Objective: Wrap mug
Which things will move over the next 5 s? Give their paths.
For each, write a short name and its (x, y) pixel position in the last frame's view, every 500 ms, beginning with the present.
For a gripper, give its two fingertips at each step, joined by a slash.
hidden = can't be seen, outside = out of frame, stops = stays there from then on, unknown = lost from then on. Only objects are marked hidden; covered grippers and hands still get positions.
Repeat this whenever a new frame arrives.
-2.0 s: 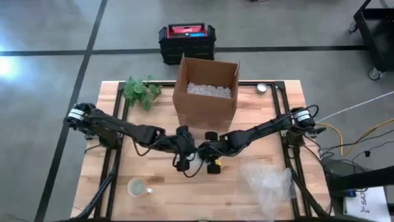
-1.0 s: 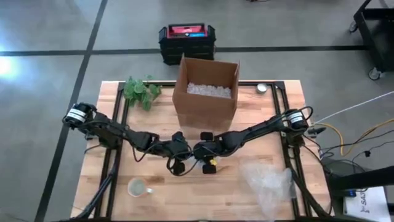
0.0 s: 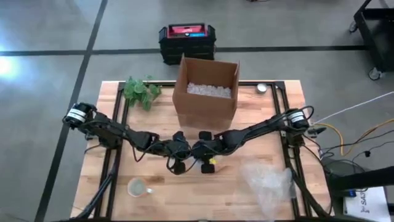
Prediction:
right gripper: (198, 155)/(198, 157) (199, 155)/(199, 158) (200, 156)/(201, 158) (202, 156)/(202, 158) (203, 155)/(204, 158) (205, 154)/(205, 157) (204, 155)/(204, 158) (202, 157)/(203, 160) (202, 158)/(203, 160) (203, 159)/(203, 162) (203, 161)/(204, 164)

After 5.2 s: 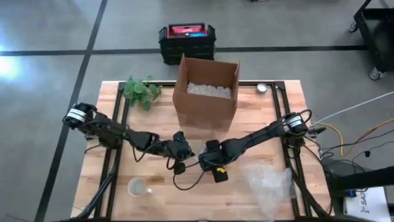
bubble-wrapped mug: (204, 157) (203, 126) (202, 94) (200, 71) (199, 87) (200, 92) stops
left gripper: (195, 154)/(195, 155) (194, 153)/(194, 155) (193, 153)/(193, 155) (192, 153)/(192, 154) (192, 153)/(192, 154) (192, 153)/(192, 154) (191, 152)/(191, 154) (187, 150)/(187, 152) (187, 150)/(187, 152) (187, 158)/(187, 160) (187, 164)/(187, 166)
right gripper: (203, 162)/(204, 165) (203, 129)/(204, 133) (203, 97)/(204, 101) (201, 73)/(203, 77) (199, 81)/(202, 85) (199, 79)/(204, 86) (219, 70)/(221, 78) (234, 128)/(235, 140) (231, 165)/(234, 175) (231, 173)/(233, 180) (230, 177)/(231, 181)

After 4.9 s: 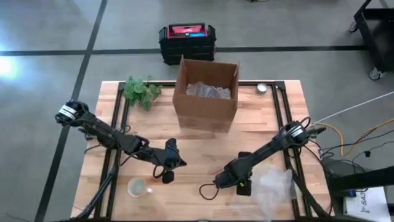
bubble wrap sheet: (267, 189) (252, 175) (210, 159) (204, 163) (200, 165) (198, 169) (194, 171) (191, 172) (190, 173) stops
left gripper: (187, 163)/(187, 165) (188, 165)/(188, 167) (192, 166)/(191, 169) (178, 164)/(176, 170) (170, 157)/(167, 165) (172, 160)/(169, 168) (169, 164)/(167, 170) (165, 164)/(164, 167) stops
right gripper: (231, 179)/(233, 183) (226, 165)/(226, 168) (219, 145)/(219, 148) (219, 151)/(219, 153) (219, 153)/(219, 155) (219, 148)/(219, 151) (225, 147)/(224, 154) (222, 150)/(221, 159) (217, 154)/(216, 162) (215, 159)/(215, 165) (213, 163)/(214, 167)

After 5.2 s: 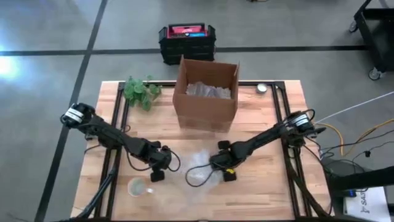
bubble wrap sheet: (190, 176) (196, 173) (200, 171) (202, 170) stops
left gripper: (166, 163)/(165, 166) (165, 163)/(164, 165) (170, 162)/(168, 167) (177, 164)/(174, 171) (175, 166)/(173, 171) (173, 168)/(172, 172) (174, 168)/(173, 171) (180, 166)/(177, 173) (183, 169)/(181, 177) (181, 176)/(179, 184) (178, 176)/(176, 184)
right gripper: (212, 165)/(213, 168) (234, 158)/(235, 162) (249, 153)/(249, 156) (252, 151)/(251, 154) (252, 154)/(252, 157) (251, 155)/(251, 158) (246, 148)/(246, 151) (251, 155)/(251, 158) (250, 154)/(250, 157) (254, 143)/(253, 147) (255, 133)/(253, 141)

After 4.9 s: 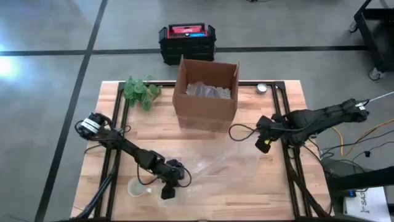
white mug: (138, 187) (138, 187) (138, 187) (138, 187) (138, 187) (138, 187) (155, 177) (190, 163) (203, 161) stops
left gripper: (180, 178)/(178, 186) (172, 167)/(170, 176) (173, 156)/(171, 166) (161, 164)/(157, 173) (149, 172)/(143, 180) (142, 178)/(136, 184) (157, 169)/(155, 173) (190, 155)/(189, 159) (205, 150)/(203, 158) (190, 148)/(189, 156) (169, 147)/(167, 154)
right gripper: (256, 128)/(255, 136) (250, 153)/(247, 163) (241, 167)/(239, 176) (238, 167)/(236, 176) (234, 168)/(233, 175) (231, 167)/(230, 174) (230, 167)/(230, 172) (232, 166)/(231, 171) (235, 166)/(234, 171) (244, 170)/(243, 177) (255, 177)/(254, 184)

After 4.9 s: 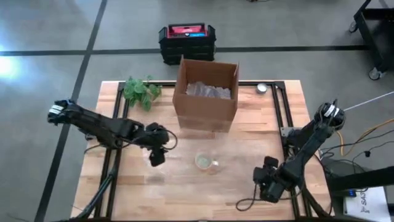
bubble wrap sheet: (198, 169) (197, 168) (192, 166) (183, 167) stops
left gripper: (169, 146)/(167, 153) (170, 151)/(170, 157) (176, 151)/(177, 157) (187, 150)/(187, 155) (193, 153)/(193, 157) (199, 156)/(199, 160) (203, 157)/(203, 161) (201, 156)/(201, 159) (199, 151)/(198, 155) (199, 153)/(198, 157) (198, 161)/(197, 164)
right gripper: (256, 176)/(254, 184) (248, 175)/(247, 179) (223, 159)/(223, 161) (203, 156)/(202, 158) (204, 154)/(204, 156) (206, 151)/(206, 154) (205, 153)/(205, 156) (201, 159)/(201, 162) stops

